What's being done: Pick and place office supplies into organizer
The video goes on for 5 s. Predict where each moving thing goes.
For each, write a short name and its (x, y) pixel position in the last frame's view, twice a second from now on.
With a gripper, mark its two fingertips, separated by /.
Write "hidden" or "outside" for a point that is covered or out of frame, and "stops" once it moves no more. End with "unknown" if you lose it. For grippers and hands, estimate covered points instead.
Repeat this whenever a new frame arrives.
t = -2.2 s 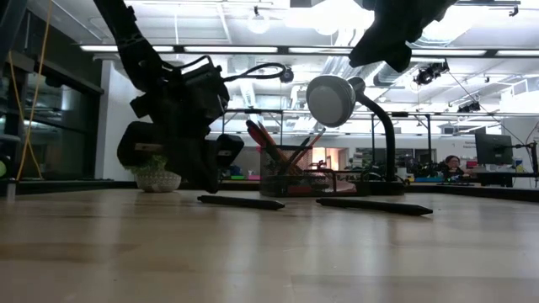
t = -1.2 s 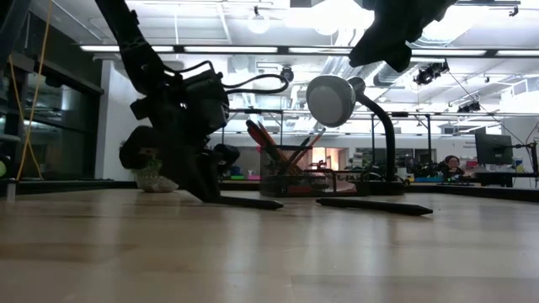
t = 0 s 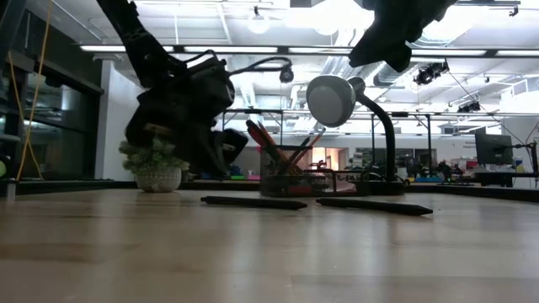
black pen: (253, 202) (253, 202) (253, 202) (255, 202) (259, 202) (259, 202) (263, 201) (267, 201) (271, 196) (274, 169) (275, 117)
robot's left gripper: (220, 178)/(220, 178) (227, 180)/(227, 180) (229, 189)/(225, 189) (228, 197)/(216, 198) (229, 197)/(218, 197) (241, 189)/(232, 189) (235, 202)/(225, 202) (233, 204)/(223, 204) (228, 204)/(227, 204) (232, 178)/(232, 178) (243, 116)/(243, 116)

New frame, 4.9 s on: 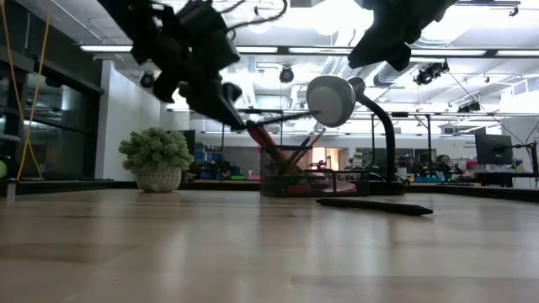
black pen: (277, 120) (268, 105) (265, 101) (270, 115) (274, 137) (273, 152) stops
robot's left gripper: (242, 131)/(242, 131) (244, 78)/(244, 78) (244, 94)/(244, 94) (255, 107)/(255, 107) (263, 107)/(259, 110) (267, 102)/(261, 107) (263, 74)/(259, 80) (231, 88)/(229, 89) (239, 78)/(237, 78) (243, 59)/(242, 59) (222, 23)/(222, 23)
robot's right gripper: (348, 61)/(349, 65) (348, 61)/(349, 65) (348, 60)/(349, 65) (349, 59)/(349, 64) (350, 57)/(350, 63) (350, 57)/(350, 62) (352, 59)/(352, 65) (352, 59)/(353, 65) (367, 72)/(368, 79) (368, 132)/(371, 136) (368, 143)/(370, 146)

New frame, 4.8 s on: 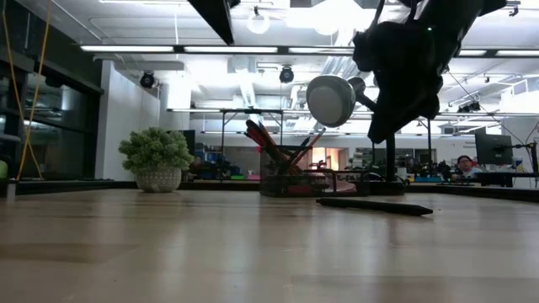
black pen: (374, 206) (374, 206) (374, 206) (374, 206) (374, 206) (376, 206) (387, 207) (387, 201) (374, 178) (339, 125) (284, 89)
robot's left gripper: (232, 45)/(231, 45) outside outside outside outside outside outside outside (186, 3)/(186, 3) (181, 10)/(181, 10) (177, 14)/(177, 14)
robot's right gripper: (371, 139)/(374, 142) (353, 165)/(356, 167) (338, 176)/(343, 179) (315, 161)/(326, 167) (319, 192)/(331, 193) (324, 199)/(336, 199) (332, 209)/(342, 208) (340, 221)/(344, 220) (316, 188)/(318, 187) (299, 129)/(300, 129) (254, 46)/(256, 47)

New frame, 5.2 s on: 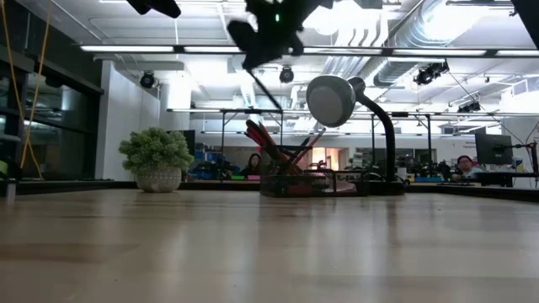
black pen: (264, 90) (276, 117) (278, 128) (279, 138) (280, 146) stops
robot's left gripper: (178, 14)/(178, 14) (184, 10)/(184, 10) (188, 4)/(188, 4) (188, 4)/(188, 4) outside outside (239, 3)/(239, 3) (192, 25)/(192, 25) (164, 25)/(164, 25) (146, 30)/(146, 30) (145, 52)/(145, 52)
robot's right gripper: (246, 65)/(248, 65) (262, 93)/(263, 93) (268, 107)/(270, 107) (268, 111)/(272, 110) (283, 69)/(286, 69) (309, 13)/(309, 14) (356, 39)/(356, 39) (368, 54)/(368, 54) (364, 55)/(364, 55) (363, 61)/(363, 61) (363, 62)/(363, 62)

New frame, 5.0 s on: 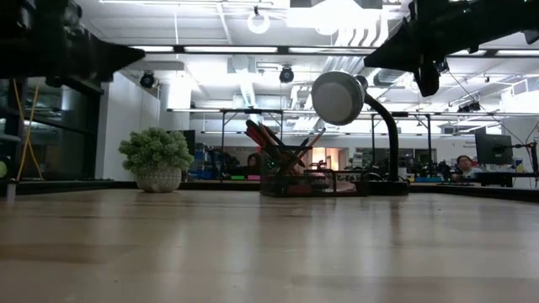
robot's left gripper: (145, 52)/(145, 52) (144, 78)/(144, 78) stops
robot's right gripper: (363, 62)/(363, 62) (384, 63)/(384, 63) (414, 1)/(414, 1) (427, 21)/(427, 21) (433, 58)/(433, 58) (421, 75)/(421, 75) stops

